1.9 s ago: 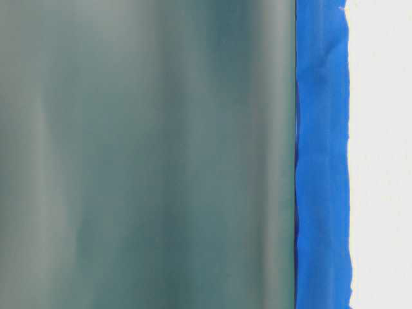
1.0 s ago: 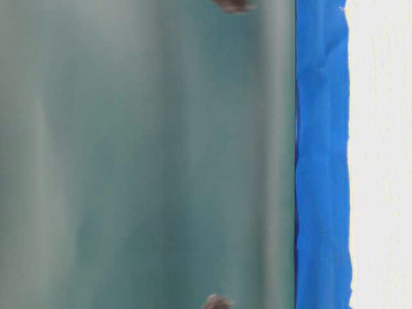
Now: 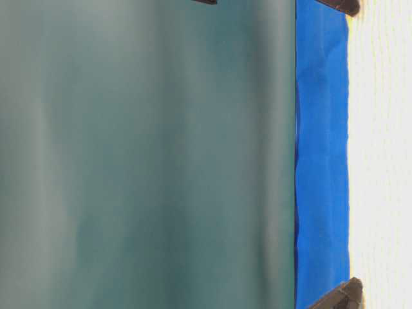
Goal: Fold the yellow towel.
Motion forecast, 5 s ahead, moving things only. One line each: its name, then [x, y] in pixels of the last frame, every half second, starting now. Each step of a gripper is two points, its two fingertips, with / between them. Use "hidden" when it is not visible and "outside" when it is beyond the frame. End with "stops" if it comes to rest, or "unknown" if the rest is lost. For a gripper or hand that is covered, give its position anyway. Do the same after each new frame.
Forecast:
yellow checked towel: [382, 154] [375, 154] [368, 154] [367, 154] [383, 151] [400, 149] [406, 153] [409, 154] stops
left gripper: [361, 283]/[355, 279] [345, 285]/[338, 281] [328, 287]/[321, 282] [319, 288]/[312, 283] outside outside outside outside outside outside outside
right gripper: [359, 8]/[353, 15] [341, 7]/[334, 13] [323, 5]/[315, 11] [313, 5]/[305, 10] outside outside outside outside outside outside outside

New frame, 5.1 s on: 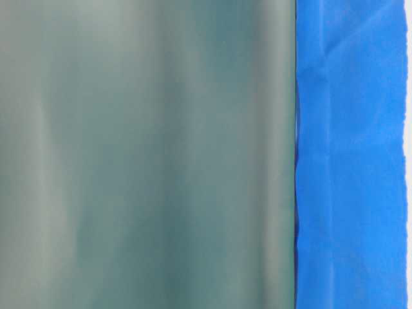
yellow checked towel: [409, 154] [406, 160] [355, 157] [325, 156] [319, 160] [318, 123] [321, 76] [322, 43] [330, 34] [355, 50] [362, 105]
left gripper: outside outside outside outside outside outside outside [285, 0]/[277, 0] [301, 0]/[292, 0] [383, 13]/[375, 13] [406, 95]/[405, 94]
right gripper: outside outside outside outside [239, 0]/[234, 0] [242, 36]/[235, 39] [242, 76]/[236, 79] [242, 97]/[237, 100] [251, 78]/[246, 82] [270, 99]/[265, 103] [287, 142]/[282, 147]

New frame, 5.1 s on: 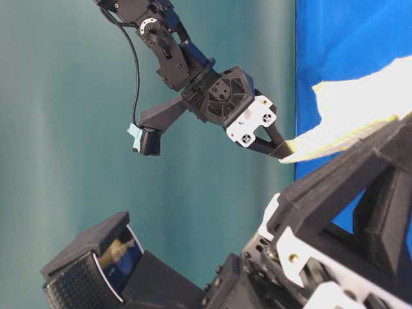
yellow checked towel: [364, 119] [367, 132] [370, 138] [370, 138] [370, 138] [370, 138] [370, 138] [370, 138] [364, 138] [363, 138] [368, 139]
left gripper: [411, 116]/[411, 114] [411, 168]/[400, 135] [295, 205]/[267, 182] [241, 210]/[223, 199] [257, 195]/[242, 188] [298, 177]/[289, 173] [329, 177]/[322, 173] [334, 182]/[327, 177] [321, 183]/[314, 178] [327, 191]/[319, 186] [349, 205]/[341, 200]
right gripper: [292, 153]/[286, 158] [305, 164]/[298, 170] [272, 121]/[263, 127] [245, 77]/[235, 82] [261, 82]/[252, 88] [304, 99]/[297, 104] [335, 105]/[329, 111] [339, 107]/[334, 114] [324, 107]/[319, 113] [326, 100]/[319, 107] [344, 91]/[335, 98]

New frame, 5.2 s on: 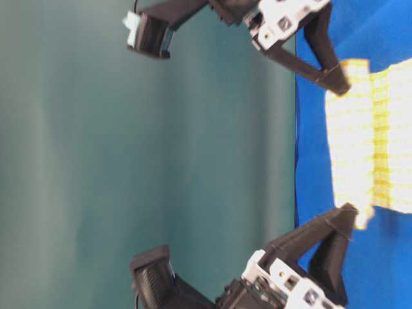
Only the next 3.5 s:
yellow checked towel: [370, 139] [388, 135] [400, 133] stops
left gripper: [357, 210]/[349, 205] [391, 225]/[388, 219] [411, 244]/[411, 237] [411, 249]/[411, 240] outside outside outside outside
right gripper: [350, 87]/[341, 95] [388, 61]/[385, 69] [411, 45]/[411, 53] [411, 34]/[411, 43] outside outside outside outside

